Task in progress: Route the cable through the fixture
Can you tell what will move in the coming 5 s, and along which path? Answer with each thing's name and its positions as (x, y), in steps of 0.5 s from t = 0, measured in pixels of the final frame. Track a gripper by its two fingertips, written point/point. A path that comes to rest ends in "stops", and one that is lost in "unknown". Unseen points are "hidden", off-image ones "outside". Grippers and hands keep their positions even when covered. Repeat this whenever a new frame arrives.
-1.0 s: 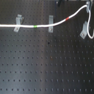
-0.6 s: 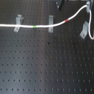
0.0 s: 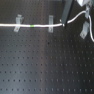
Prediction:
white cable with green and red marks: (57, 25) (55, 26) (53, 26) (54, 24) (56, 23) (55, 24) (54, 25) (52, 25) (52, 25) (53, 25) (52, 28)
robot gripper: (87, 18)/(88, 17) (84, 20)/(85, 19) (80, 21)/(82, 21) (83, 19)/(84, 18) (85, 18)/(87, 18) (84, 18)/(86, 18) (81, 18)/(83, 18) (79, 18)/(80, 17) (79, 17)/(81, 17) (81, 18)/(83, 17) (81, 26)/(83, 26)

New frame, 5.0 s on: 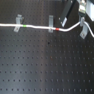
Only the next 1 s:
white cable with green and red marks: (52, 28) (51, 28) (50, 28)
robot gripper: (81, 26)/(83, 26) (81, 27)/(82, 27) (78, 30)/(80, 30)

